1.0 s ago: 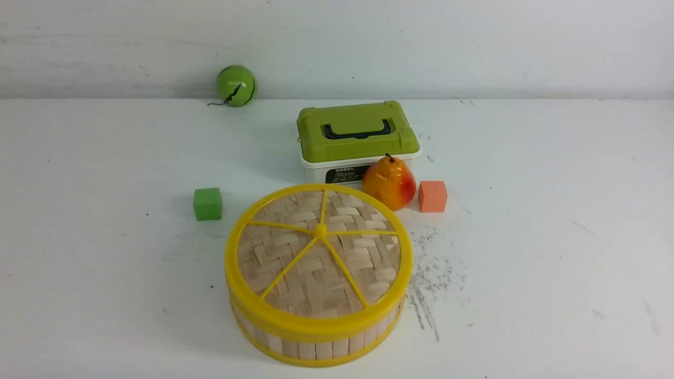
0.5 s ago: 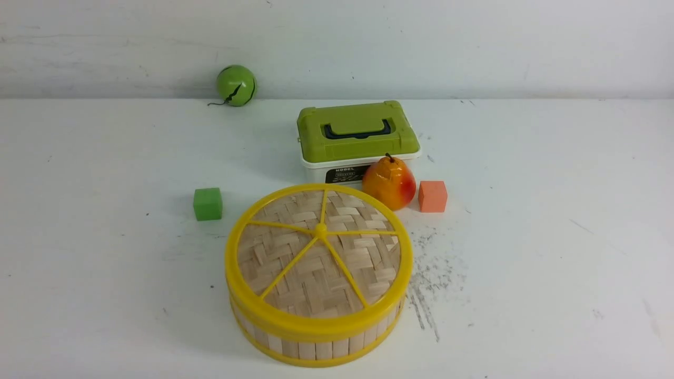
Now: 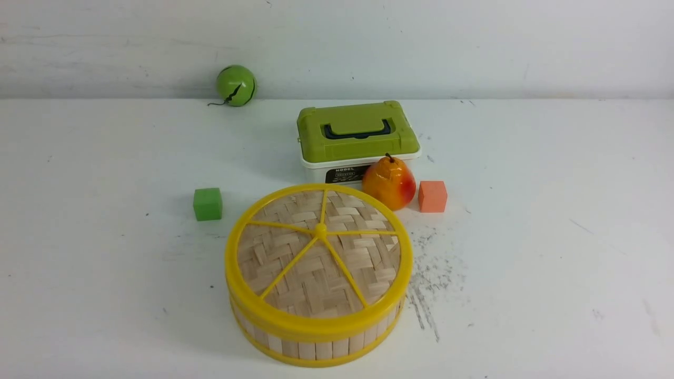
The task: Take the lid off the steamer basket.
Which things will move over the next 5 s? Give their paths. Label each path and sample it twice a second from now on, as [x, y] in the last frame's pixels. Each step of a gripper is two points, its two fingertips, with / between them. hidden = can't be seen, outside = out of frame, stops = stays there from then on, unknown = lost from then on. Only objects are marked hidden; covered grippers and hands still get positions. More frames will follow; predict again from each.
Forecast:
woven steamer lid with yellow rim: [319, 258] [319, 258] [319, 258] [319, 258] [319, 258] [319, 258] [319, 258] [319, 258] [337, 260] [426, 271] [514, 282]
robot's right gripper: outside outside outside outside outside [477, 217]/[479, 216] [321, 217]/[344, 201] [293, 224]/[317, 211] [301, 220]/[309, 215] [430, 116]/[440, 110] [554, 230]/[564, 228]

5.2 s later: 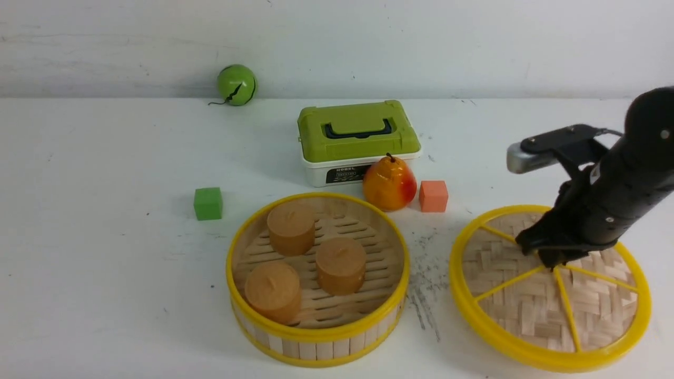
woven steamer lid with yellow rim: [550, 286] [534, 301] stops
robot's right gripper: [531, 246]/[541, 244] [512, 270]/[522, 269] [529, 202]/[556, 199] [656, 210]/[658, 209] outside outside outside outside outside stops

